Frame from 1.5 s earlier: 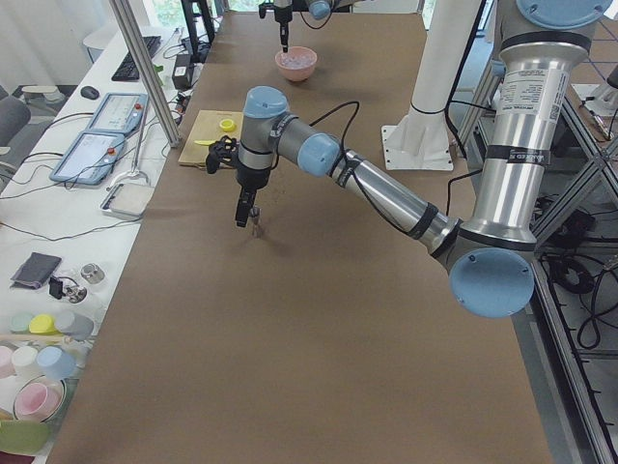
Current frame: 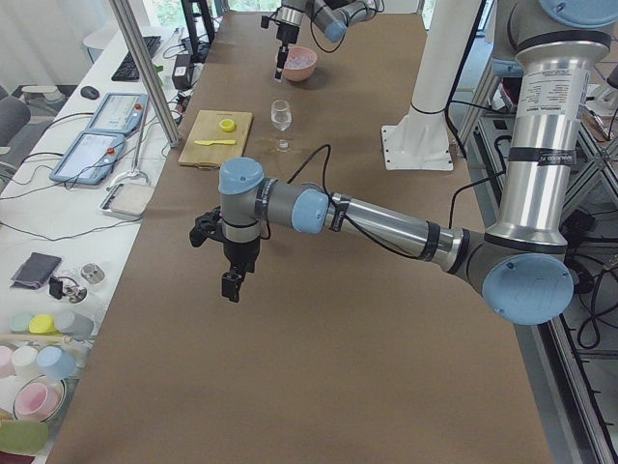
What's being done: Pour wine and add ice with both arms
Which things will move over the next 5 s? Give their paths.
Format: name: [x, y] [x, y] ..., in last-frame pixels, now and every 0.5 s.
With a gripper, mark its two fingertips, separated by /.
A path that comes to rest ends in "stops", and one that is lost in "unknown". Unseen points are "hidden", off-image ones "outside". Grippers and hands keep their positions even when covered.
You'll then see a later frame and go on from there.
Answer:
clear ice cube: [278, 80] [277, 87] [277, 93] [277, 101] [279, 111] [281, 121] stops
robot's left gripper: [234, 299]/[249, 272] [241, 310]/[255, 282] [242, 308]/[256, 279] [241, 308]/[254, 279] [241, 310]/[253, 280] [250, 323]/[259, 290] [253, 325]/[261, 292] [264, 334]/[270, 300] [283, 351]/[285, 316] [292, 357]/[292, 321] [293, 356]/[293, 321]
robot's right gripper: [279, 80]/[279, 79] [278, 97]/[279, 96] [277, 100]/[278, 99] [277, 97]/[277, 96] [262, 64]/[264, 63] [259, 26]/[260, 24] [270, 17]/[269, 8] [296, 11]/[294, 1] [304, 7]/outside stops

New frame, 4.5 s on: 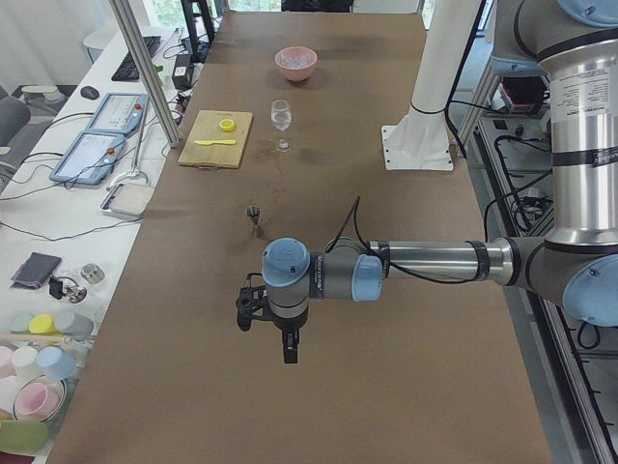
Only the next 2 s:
robot's left gripper: [292, 356]/[292, 321] [293, 356]/[293, 321] [292, 348]/[293, 313] [290, 346]/[291, 310] [288, 343]/[289, 308]

